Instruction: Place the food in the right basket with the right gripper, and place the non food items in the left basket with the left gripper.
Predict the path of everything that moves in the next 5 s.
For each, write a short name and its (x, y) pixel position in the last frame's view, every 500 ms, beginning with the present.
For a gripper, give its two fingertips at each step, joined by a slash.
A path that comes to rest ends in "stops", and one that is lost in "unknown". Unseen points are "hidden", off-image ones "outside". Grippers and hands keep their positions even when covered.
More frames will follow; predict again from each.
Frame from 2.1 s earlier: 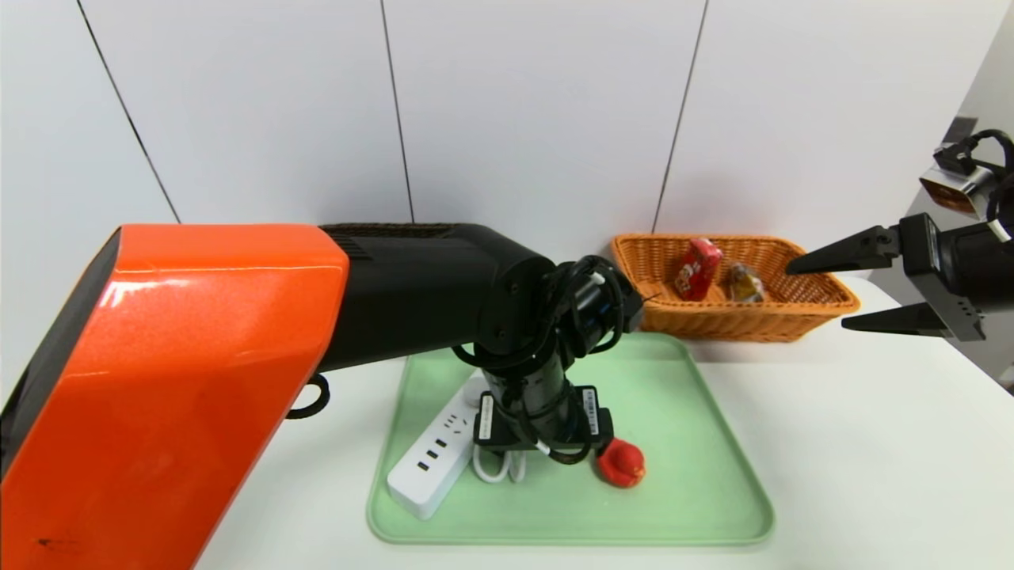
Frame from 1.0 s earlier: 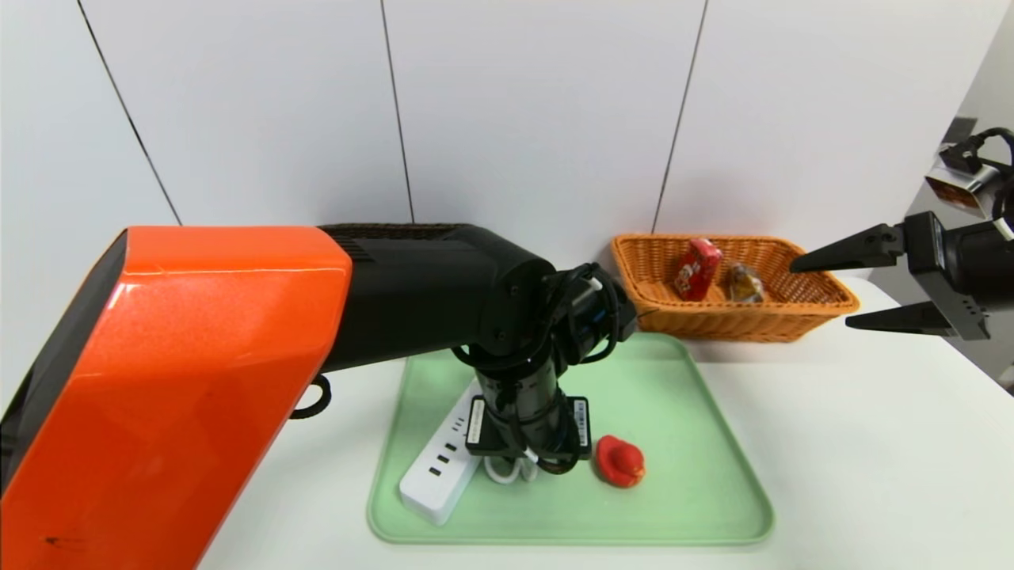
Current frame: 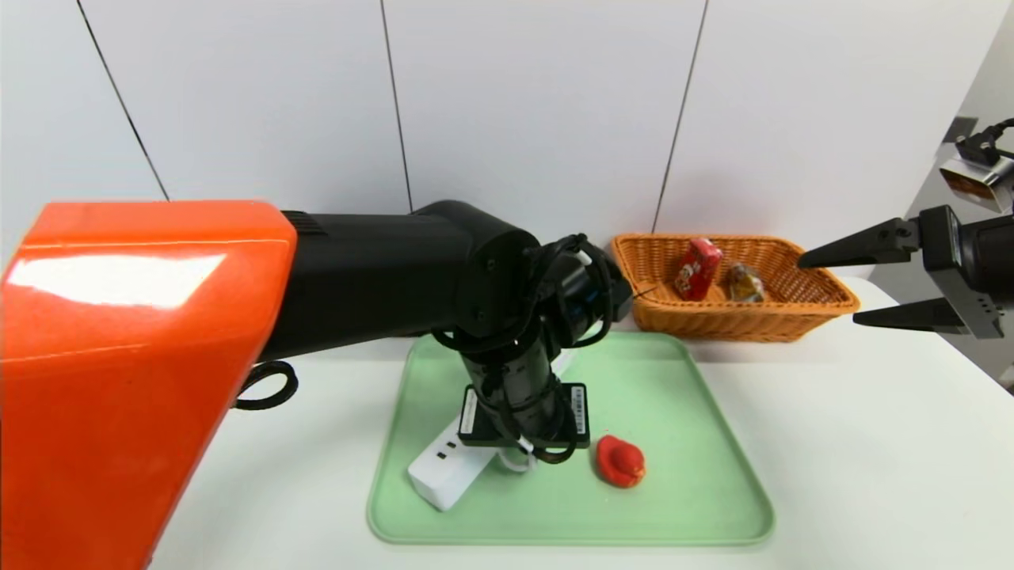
white power strip: (499, 416) (522, 386) (550, 310) (563, 215) (460, 211) (380, 197) (358, 216) (359, 223) (362, 230) (365, 236) (367, 240)
robot's left gripper: (535, 447)/(539, 448) (554, 407)/(558, 407) (610, 346)/(615, 344) (562, 254)/(568, 254) (419, 249)/(423, 250) (322, 209)/(324, 211) (313, 214)/(315, 216) (318, 221)/(319, 223) (325, 228)/(326, 231) (332, 223)/(333, 226) (339, 236)/(340, 238)
robot's right gripper: (815, 268)/(869, 319) (816, 269)/(871, 320) (813, 272)/(868, 323) (810, 275)/(868, 324) (810, 275)/(867, 325) (809, 277)/(866, 327) (814, 282)/(872, 333) (815, 293)/(874, 345) (817, 300)/(877, 352) stops

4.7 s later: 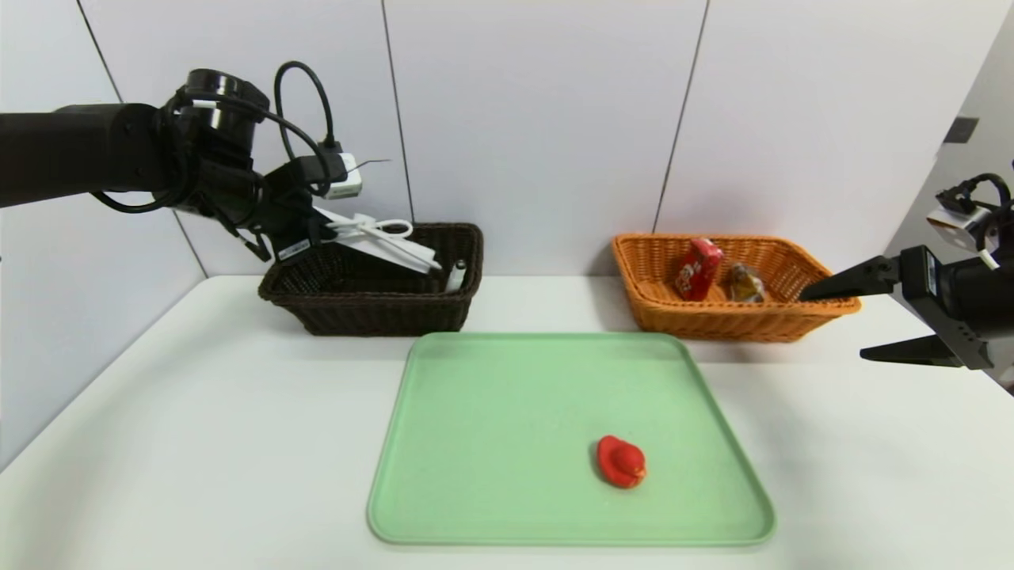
white power strip: (366, 238) (368, 241) (371, 245) (372, 249) (373, 257) (370, 258) (369, 258) hidden hidden (369, 258) (369, 258)
robot's left gripper: (334, 231)/(335, 233) (343, 238)/(344, 241) (348, 242)/(349, 244) (350, 241)/(351, 244) (346, 221)/(357, 256) (383, 183)/(416, 228) (508, 262)/(593, 280) (578, 377)/(704, 364) (575, 452)/(687, 427) (586, 453)/(693, 432) (584, 447)/(688, 447)

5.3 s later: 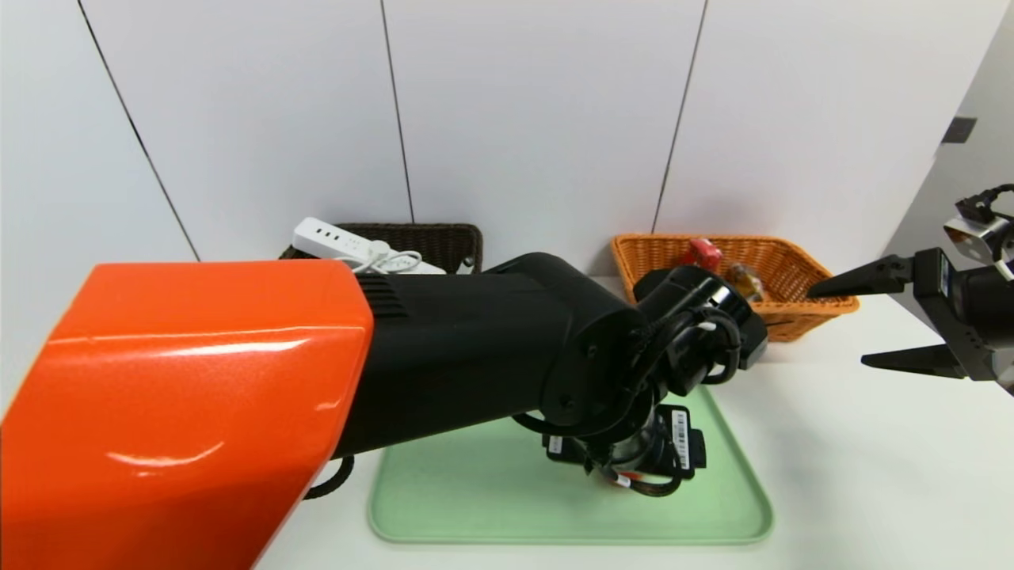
red toy duck: (621, 461) (621, 461) (621, 461) hidden hidden hidden hidden hidden hidden (433, 217) (413, 239)
robot's left gripper: (578, 443)/(679, 456) (578, 448)/(676, 467) (580, 441)/(675, 468) (575, 436)/(667, 469) (578, 435)/(669, 470) (600, 444)/(647, 462) (603, 447)/(641, 462) (612, 429)/(648, 442) (590, 340)/(626, 347) (449, 221)/(479, 218) (398, 233)/(424, 230)

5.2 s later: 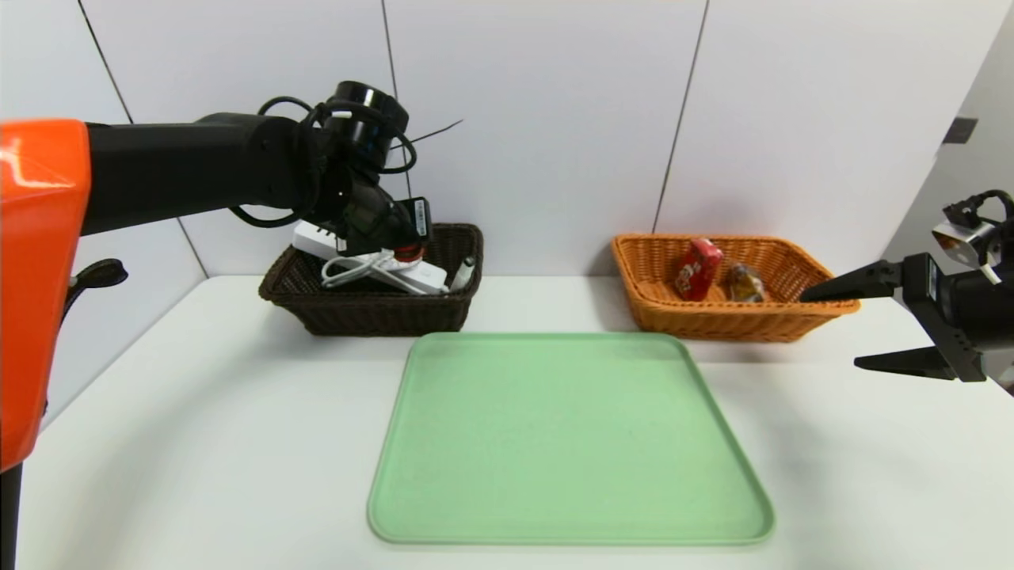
red toy duck: (407, 250) (407, 265) (409, 269) (410, 272) (412, 286) (414, 296) stops
robot's left gripper: (398, 243)/(422, 239) (398, 261)/(421, 257) (399, 265)/(421, 261) (401, 266)/(422, 263) (393, 267)/(423, 262) (377, 253)/(428, 244) (339, 174)/(417, 180) (103, 183)/(233, 212) outside outside outside
robot's right gripper: (815, 303)/(870, 363) (814, 300)/(869, 359) (812, 293)/(866, 352) (812, 294)/(865, 353) (813, 294)/(866, 353) (814, 291)/(868, 350) (820, 309)/(899, 328) (891, 285)/(992, 279) outside outside outside

